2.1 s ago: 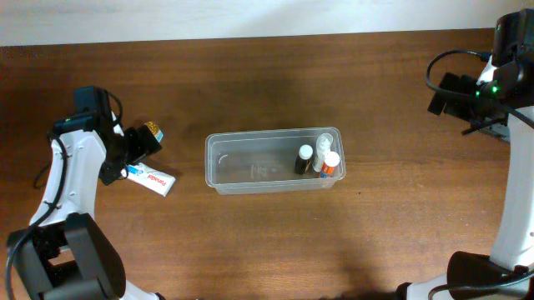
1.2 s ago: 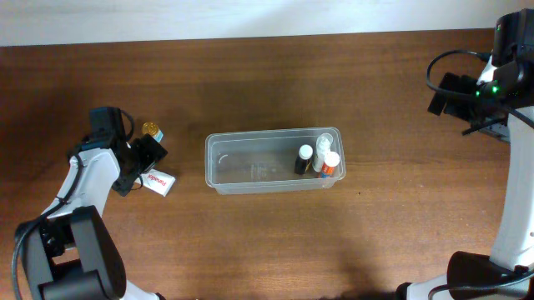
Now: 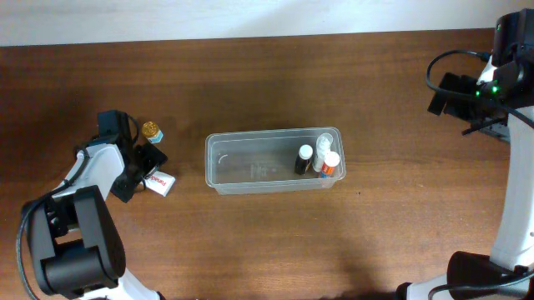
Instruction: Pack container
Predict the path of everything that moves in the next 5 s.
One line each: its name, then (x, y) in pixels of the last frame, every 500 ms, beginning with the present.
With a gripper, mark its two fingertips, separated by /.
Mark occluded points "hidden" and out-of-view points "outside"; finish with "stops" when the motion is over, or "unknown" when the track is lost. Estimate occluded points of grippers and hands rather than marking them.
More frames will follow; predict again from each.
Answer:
white Panadol box: (149, 178) (145, 183) (142, 175) (162, 144) (205, 137) (253, 147) (265, 158) (263, 168) (261, 169) (261, 164) (261, 164)
robot's left gripper: (134, 192)/(159, 165) (141, 193)/(153, 181) (144, 188)/(159, 178) (147, 145)/(163, 138) (229, 127)/(243, 135) (269, 138)/(276, 155) (263, 150)/(269, 166) (261, 153)/(268, 173) (259, 151)/(266, 173) (264, 121)/(275, 144) (220, 101)/(246, 116)

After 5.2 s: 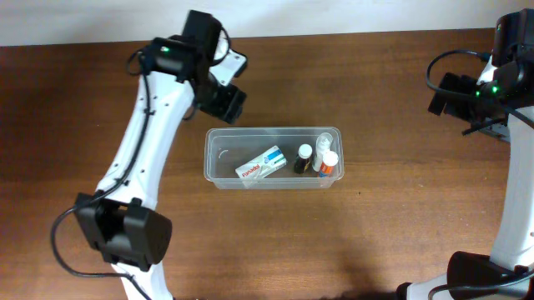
robot's left gripper: (208, 100)/(237, 112) (122, 109)/(165, 103) (123, 115)/(163, 108) (133, 123)/(171, 120) (139, 138)/(175, 134) (125, 108)/(164, 103) (136, 116)/(172, 112) (139, 119)/(175, 115) (143, 122)/(172, 118) (149, 137)/(173, 134) (154, 138)/(168, 136)

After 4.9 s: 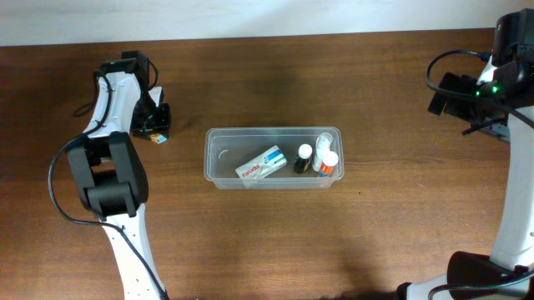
white Panadol box: (261, 164) (261, 164) (261, 164) (261, 164) (261, 164) (261, 164) (261, 164) (262, 166) (263, 167) (265, 172) (266, 177)
small jar with gold lid: (156, 133) (154, 131) (159, 107) (205, 104) (216, 129) (227, 146) (238, 157) (239, 157) (239, 157) (235, 156) (232, 154)
robot's left gripper: (155, 138)/(168, 136) (153, 140)/(166, 138) (153, 107)/(168, 105) (211, 100)/(226, 102) (218, 120)/(234, 125) (223, 147)/(237, 151) (235, 162)/(248, 166) (232, 157)/(245, 162) (228, 157)/(245, 163) (216, 159)/(251, 171) (213, 131)/(252, 145)

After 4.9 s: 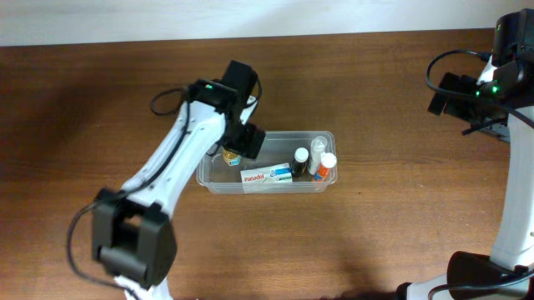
robot's left gripper: (215, 135)/(253, 148) (203, 127)/(249, 143) (175, 144)/(225, 162) (79, 131)/(145, 133) (105, 168)/(162, 171) (132, 180)/(182, 187) (138, 183)/(185, 190) (143, 188)/(188, 195) stops

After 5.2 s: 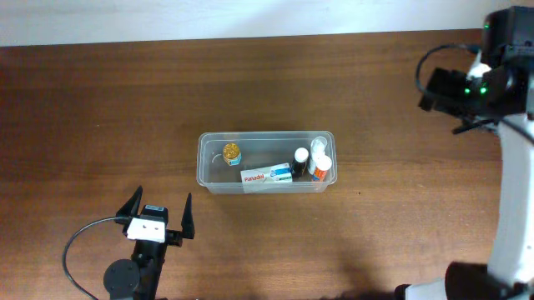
robot's right gripper: (423, 95)/(474, 111) (401, 90)/(463, 87) (392, 133)/(448, 127) (371, 168)/(418, 157) (370, 174)/(414, 167) (372, 178)/(415, 175) (367, 185)/(410, 179) (367, 185)/(409, 179) (365, 186)/(408, 179) (365, 186)/(408, 179) (371, 184)/(414, 179)

